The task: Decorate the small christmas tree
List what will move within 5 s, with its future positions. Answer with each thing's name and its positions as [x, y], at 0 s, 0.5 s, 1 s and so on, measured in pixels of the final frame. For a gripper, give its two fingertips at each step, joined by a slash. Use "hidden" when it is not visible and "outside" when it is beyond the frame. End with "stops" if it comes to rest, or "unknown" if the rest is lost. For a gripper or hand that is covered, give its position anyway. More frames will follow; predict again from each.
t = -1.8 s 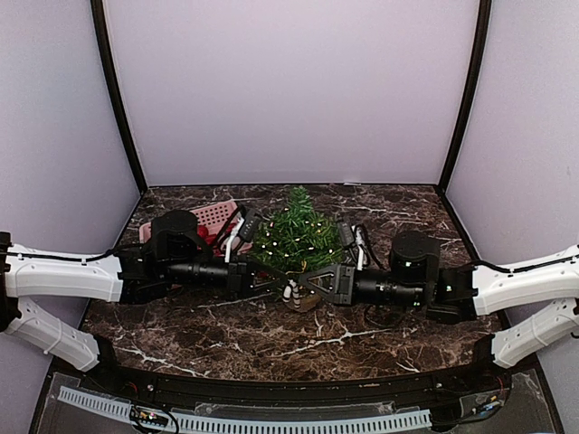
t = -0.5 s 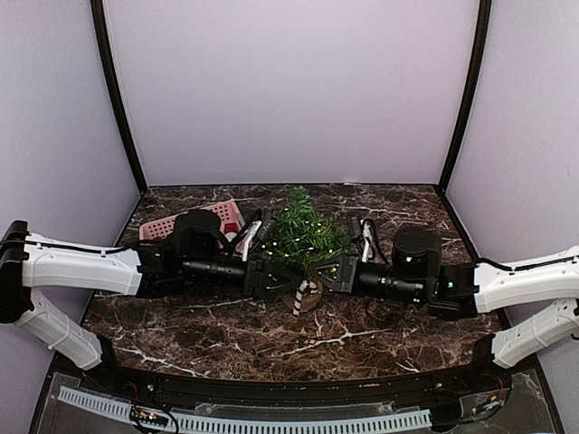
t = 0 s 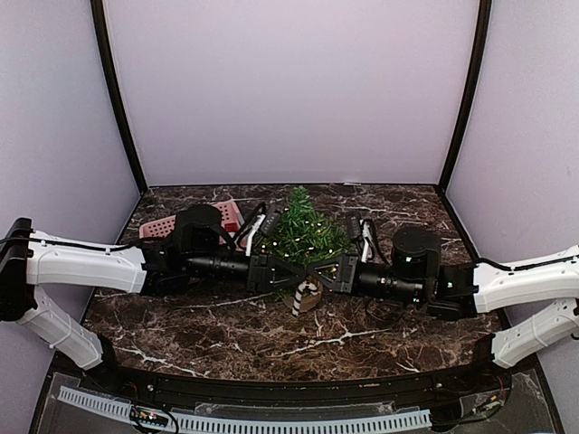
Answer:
striped candy cane ornament: [303, 295] [302, 293] [301, 291] [299, 289] [297, 287] [296, 284] [294, 282] [291, 282] [289, 284] [287, 288] [285, 290]
robot's left gripper: [301, 275]/[305, 278] [306, 276]/[306, 277] [298, 271]/[299, 272] [295, 267]/[296, 267] [297, 267]/[297, 267] [297, 261]/[297, 261] [296, 260]/[296, 260] [294, 260]/[295, 260] [294, 260]/[294, 260] [289, 269]/[289, 268] [286, 269]/[289, 268]
robot's right gripper: [308, 268]/[308, 268] [308, 267]/[308, 267] [307, 269]/[307, 269] [309, 271]/[309, 271] [311, 261]/[311, 261] [310, 260]/[310, 260] [308, 259]/[308, 259] [306, 255]/[306, 255] [304, 259]/[304, 259] [300, 264]/[300, 264] [300, 263]/[301, 263]

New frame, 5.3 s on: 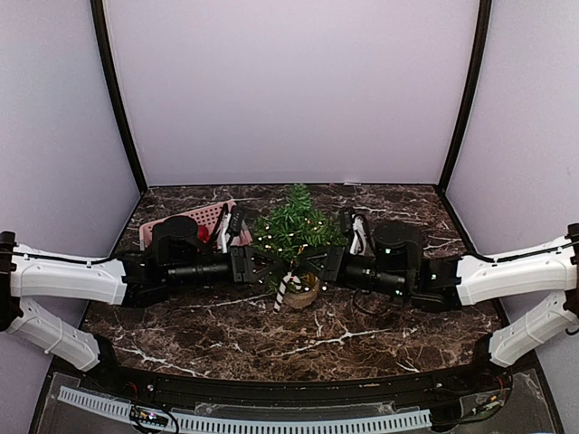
robot's left gripper: [274, 264]/[281, 261] [231, 247]/[243, 244] [206, 236]/[222, 231] [179, 238]/[193, 230] [187, 232]/[204, 222] [190, 237]/[208, 227] [194, 237]/[208, 230] [177, 216]/[192, 208] [188, 238]/[203, 230] [195, 226]/[212, 220] [197, 234]/[213, 232]
robot's right gripper: [301, 257]/[306, 260] [312, 245]/[324, 249] [346, 210]/[365, 219] [362, 214]/[378, 224] [358, 214]/[373, 226] [359, 217]/[374, 229] [359, 220]/[373, 231] [364, 215]/[377, 226] [365, 213]/[378, 224] [362, 217]/[374, 228] [362, 216]/[374, 227]

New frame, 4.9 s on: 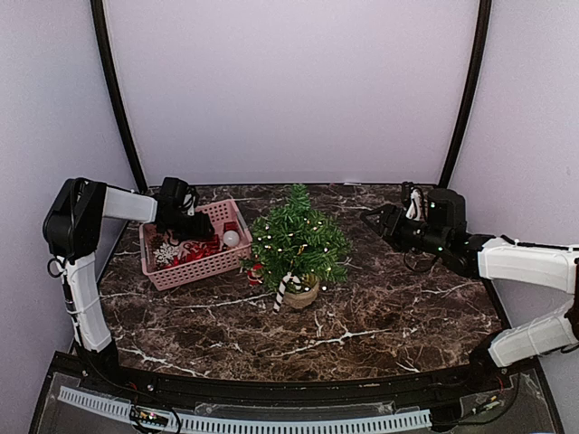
red glitter ball ornament: [206, 232] [194, 216] [192, 200] [205, 193] [226, 207] [237, 213] [241, 213] [254, 207] [282, 187] [313, 178] [310, 177]
robot's left gripper: [197, 235]/[213, 232] [191, 232]/[206, 229] [183, 191]/[197, 187] [214, 191]/[218, 185] [236, 205]/[237, 197] [247, 213]/[248, 206] [250, 213]/[251, 206] [247, 209]/[248, 200] [228, 208]/[233, 204] [254, 212]/[259, 217] [279, 196]/[283, 203]
robot's right gripper: [362, 216]/[374, 227] [363, 217]/[375, 228] [345, 178]/[358, 182] [274, 197]/[291, 180] [225, 224]/[248, 197] [225, 226]/[247, 199] [224, 225]/[244, 201] [234, 221]/[252, 201] [265, 195]/[285, 180] [300, 183]/[313, 177] [299, 181]/[305, 175]

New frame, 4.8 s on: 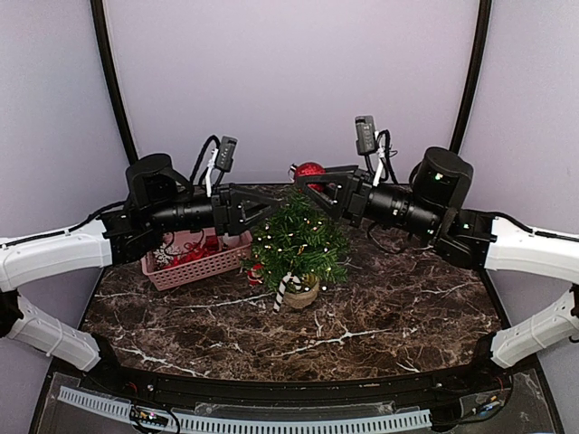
red glitter ball ornament: [310, 177] [310, 177] [309, 176] [316, 183] [323, 206] [329, 223] [332, 230] [332, 234] [331, 235] [334, 231] [341, 235]
robot's left gripper: [273, 200]/[278, 206] [291, 196]/[293, 204] [297, 190]/[298, 195] [297, 189]/[297, 190] [294, 213]/[295, 213] [299, 222]/[299, 222] [299, 229]/[300, 229] [295, 227]/[296, 227] [294, 228]/[295, 228] [296, 229]/[297, 230] [299, 220]/[300, 221]
robot's right gripper: [298, 182]/[306, 176] [300, 180]/[304, 174] [300, 181]/[304, 175] [304, 186]/[308, 180] [314, 210]/[320, 205] [319, 226]/[328, 222] [321, 235]/[332, 231] [321, 240]/[332, 236] [318, 239]/[329, 235] [316, 239]/[326, 237] [333, 233]/[343, 233]

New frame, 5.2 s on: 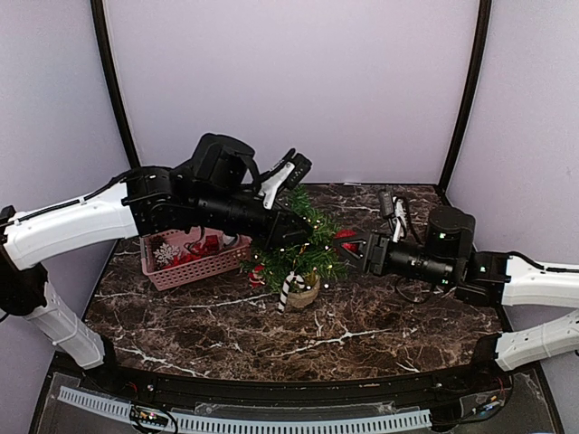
striped candy cane ornament: [289, 289] [289, 289] [289, 289] [289, 289] [288, 289] [285, 287] [284, 287] [280, 286] stops
red glitter ball ornament: [346, 241] [344, 241] [345, 241] [344, 240] [341, 239] [336, 239] [332, 238] [331, 240] [331, 245] [331, 253] [330, 263]
robot's left gripper: [310, 231]/[311, 231] [311, 235]/[311, 235] [308, 231]/[309, 231] [306, 232]/[307, 232] [305, 230]/[306, 231] [300, 236]/[301, 237] [301, 237]/[302, 237] [293, 221]/[304, 227] [290, 217]/[306, 225] [287, 216]/[305, 224] [284, 215]/[301, 223]
robot's right gripper: [335, 242]/[345, 242] [333, 242]/[344, 242] [335, 242]/[345, 242] [331, 243]/[342, 243] [329, 240]/[340, 241] [323, 241]/[333, 241] [320, 239]/[330, 240] [321, 239]/[330, 239] [318, 247]/[328, 248] [323, 247]/[333, 248] [327, 248]/[340, 250]

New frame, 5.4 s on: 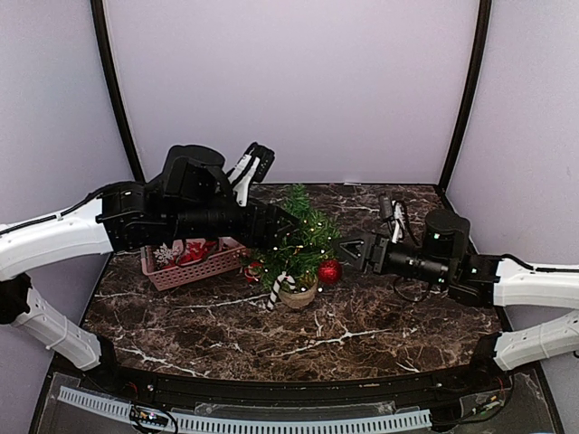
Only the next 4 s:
striped candy cane ornament: [280, 288] [280, 288] [280, 288] [280, 288] [280, 288] [280, 288] [279, 287] [273, 282] [270, 279]
robot's left gripper: [270, 210]/[297, 221] [228, 239]/[249, 239] [223, 296]/[237, 291] [242, 302]/[255, 296] [250, 304]/[263, 299] [259, 297]/[273, 293] [265, 293]/[278, 290] [268, 288]/[282, 286] [260, 287]/[275, 285]
robot's right gripper: [334, 243]/[349, 244] [359, 226]/[376, 233] [359, 262]/[369, 269] [340, 274]/[348, 281] [322, 275]/[328, 281] [317, 277]/[322, 282] [315, 279]/[319, 284] [314, 283]/[318, 288] [325, 285]/[330, 292]

